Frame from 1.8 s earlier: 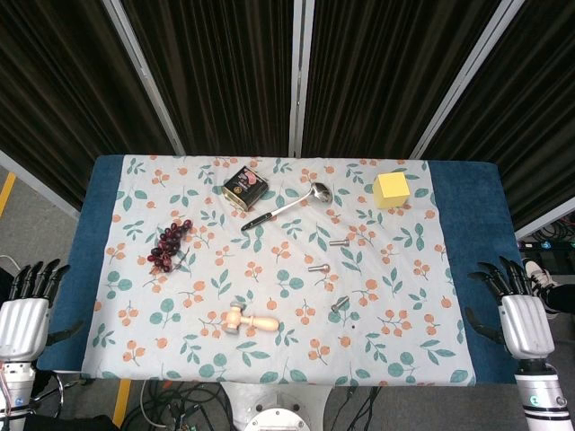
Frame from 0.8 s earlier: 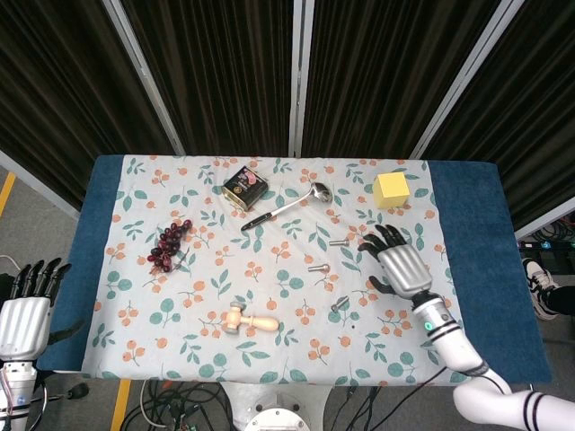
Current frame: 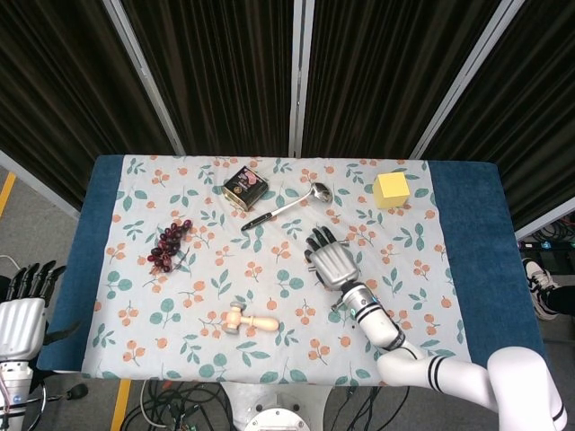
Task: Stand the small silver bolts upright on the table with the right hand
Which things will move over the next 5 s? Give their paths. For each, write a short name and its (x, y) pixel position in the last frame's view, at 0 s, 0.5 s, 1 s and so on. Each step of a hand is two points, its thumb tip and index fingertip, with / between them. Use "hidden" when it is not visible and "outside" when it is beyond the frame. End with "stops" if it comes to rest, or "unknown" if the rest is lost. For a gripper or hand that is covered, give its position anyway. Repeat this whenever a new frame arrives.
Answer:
left robot hand: (79, 322)/(66, 267) (76, 323)/(63, 268) (75, 324)/(61, 268) (75, 325)/(60, 268) (75, 325)/(61, 268) (75, 325)/(61, 268) (75, 325)/(61, 268) (74, 325)/(58, 268) (73, 325)/(57, 269) stops
right robot hand: (315, 271)/(308, 261) (313, 273)/(308, 267) (306, 273)/(302, 268) (304, 272)/(300, 267) (308, 269)/(304, 263) (313, 265)/(309, 261) (314, 266)/(308, 258) (322, 260)/(314, 244) (342, 244)/(334, 230) (336, 248)/(330, 238) (334, 246)/(329, 239)

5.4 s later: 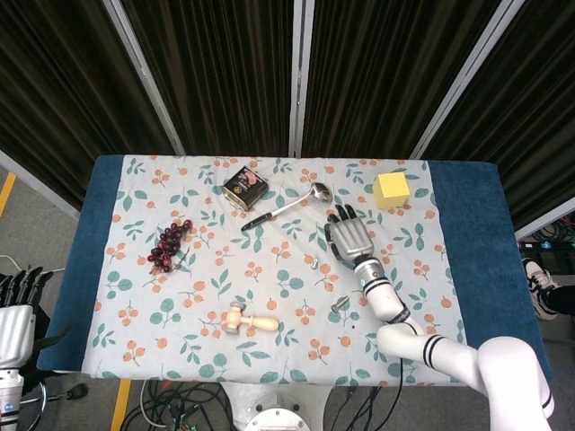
small silver bolt: (340, 304) (340, 304) (340, 304) (340, 304) (340, 304) (340, 304) (340, 304) (340, 304) (342, 302) (348, 298) (354, 293)
right robot hand: (332, 245)/(329, 240) (332, 248)/(328, 242) (331, 247)/(328, 241) (333, 246)/(329, 240) (336, 244)/(328, 232) (350, 273)/(340, 258) (352, 298)/(342, 286) (349, 301)/(341, 291) (351, 300)/(346, 292) (354, 297)/(350, 290) (358, 295)/(352, 287)

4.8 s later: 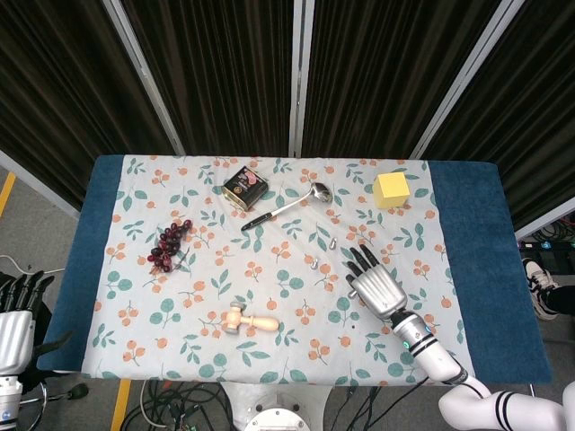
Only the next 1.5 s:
right robot hand: (358, 295)/(352, 286) (358, 295)/(352, 287) (358, 295)/(351, 287) (395, 285)/(385, 261)

